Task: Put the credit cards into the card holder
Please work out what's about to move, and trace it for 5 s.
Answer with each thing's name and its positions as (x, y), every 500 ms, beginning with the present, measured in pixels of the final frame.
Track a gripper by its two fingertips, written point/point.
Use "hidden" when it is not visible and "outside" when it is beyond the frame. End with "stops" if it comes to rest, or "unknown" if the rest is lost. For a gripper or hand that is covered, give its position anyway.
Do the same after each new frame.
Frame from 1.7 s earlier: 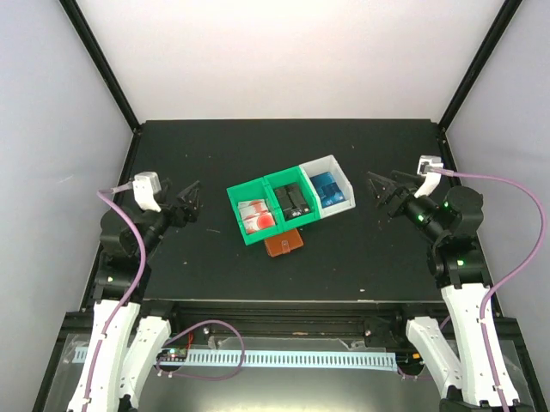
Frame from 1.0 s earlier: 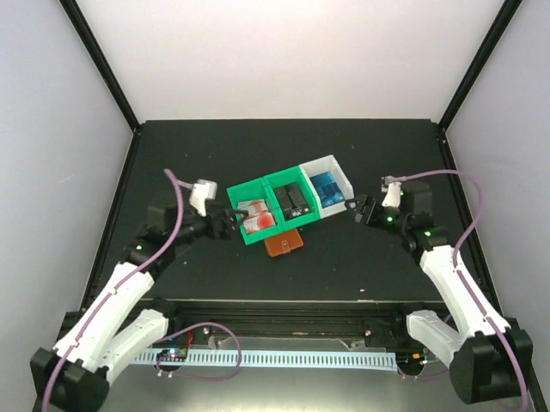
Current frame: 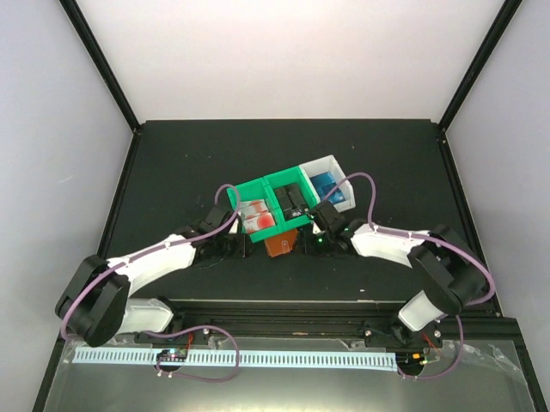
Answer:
brown leather card holder: (282, 242) (275, 242) (267, 241) (256, 245) (255, 246) (258, 248) (261, 249) (262, 249) (263, 252) stops
left gripper: (253, 245)/(250, 254) (250, 226)/(248, 234) (247, 206)/(245, 215) (244, 225)/(241, 236) (248, 236)/(244, 245) (253, 241)/(250, 248) (257, 246)/(255, 250) (257, 249)/(256, 252) (256, 253)/(254, 256) stops
right gripper: (297, 236)/(299, 248) (289, 234)/(291, 245) (281, 232)/(284, 241) (266, 233)/(269, 243) (269, 235)/(273, 246) (272, 239)/(275, 247) (273, 242)/(274, 248) (269, 244)/(271, 248) (266, 247)/(268, 251) (266, 250)/(269, 256) (267, 253)/(270, 261)

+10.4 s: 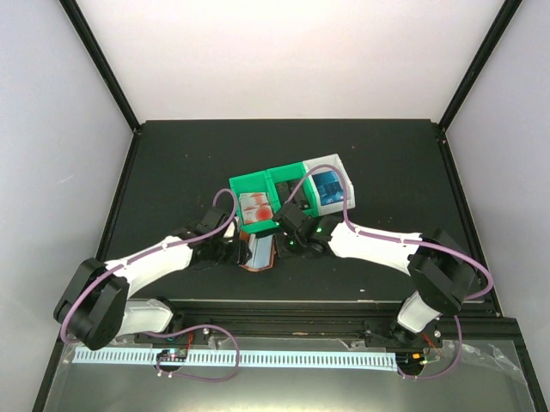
brown leather card holder: (257, 251) (263, 252) (269, 253) (272, 255) (272, 257) (272, 257) (274, 255) (275, 254) (273, 256) (276, 255) (282, 252)
left gripper: (252, 252)/(251, 256) (253, 253)/(252, 256) (254, 254)/(254, 257) (254, 257)/(253, 260) (247, 257)/(245, 261) (237, 253)/(234, 258) (231, 247)/(230, 256) (254, 223)/(252, 228) (263, 207)/(258, 215) stops
right gripper: (276, 246)/(278, 256) (271, 247)/(274, 256) (266, 248)/(270, 256) (259, 251)/(264, 259) (254, 254)/(258, 263) (252, 257)/(256, 266) (254, 230)/(258, 240) (266, 246)/(271, 255) (261, 254)/(266, 262) (262, 252)/(268, 260) (269, 246)/(274, 253)

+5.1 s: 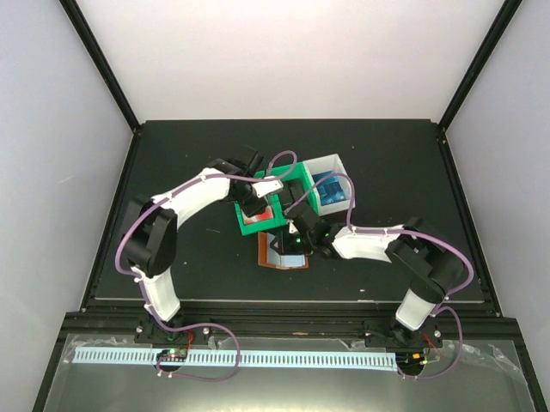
left gripper: (266, 209)/(253, 216) (264, 209)/(253, 217) (263, 210)/(252, 218) (263, 211)/(252, 219) (262, 215)/(254, 222) (264, 220)/(259, 226) (265, 222)/(262, 227) (266, 222)/(263, 227) (266, 222)/(262, 226) (265, 220)/(261, 225) (264, 216)/(260, 221)

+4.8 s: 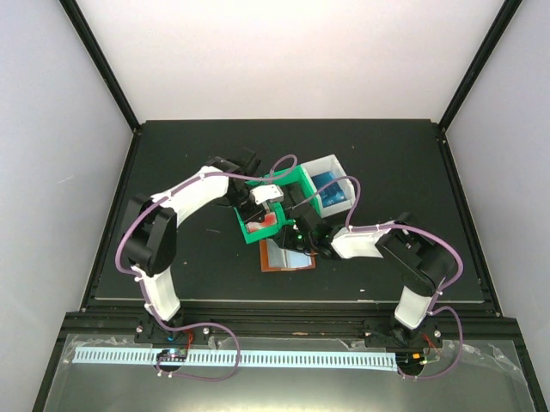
red and white credit card: (261, 222) (265, 219) (269, 215) (273, 212) (277, 213) (277, 215) (274, 230) (274, 245) (278, 250) stops
left gripper: (264, 217)/(259, 222) (265, 214)/(262, 218) (266, 210)/(265, 214) (269, 207)/(269, 211) (270, 204)/(269, 209) (268, 210)/(268, 214) (267, 228)/(267, 231) (269, 244)/(269, 248) (275, 250)/(274, 253) stops
right gripper: (273, 239)/(278, 246) (273, 225)/(276, 231) (273, 212)/(274, 216) (275, 206)/(275, 209) (282, 208)/(282, 211) (281, 208)/(281, 211) (286, 217)/(286, 221) (298, 239)/(299, 247) (301, 253)/(303, 264) stops

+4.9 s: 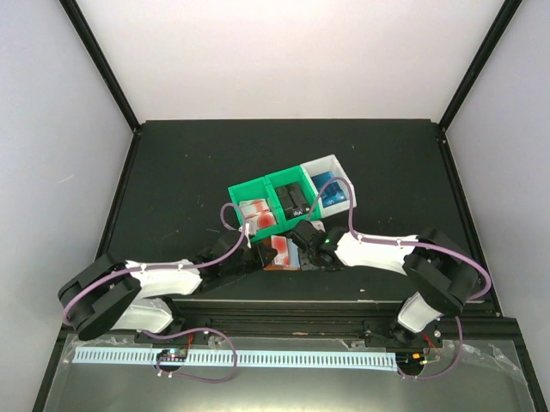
red and white credit card: (280, 251) (285, 252) (290, 253) (289, 253) (289, 254) (290, 254) (293, 255) (292, 255) (294, 256) (296, 255) (299, 255)
left gripper: (278, 251)/(277, 254) (283, 252)/(282, 256) (286, 253)/(285, 257) (286, 254)/(285, 258) (287, 255)/(286, 258) (287, 255)/(287, 258) (290, 255)/(289, 259) (292, 257)/(291, 261) (296, 257)/(295, 261) (298, 256)/(297, 259) (302, 252)/(301, 257)

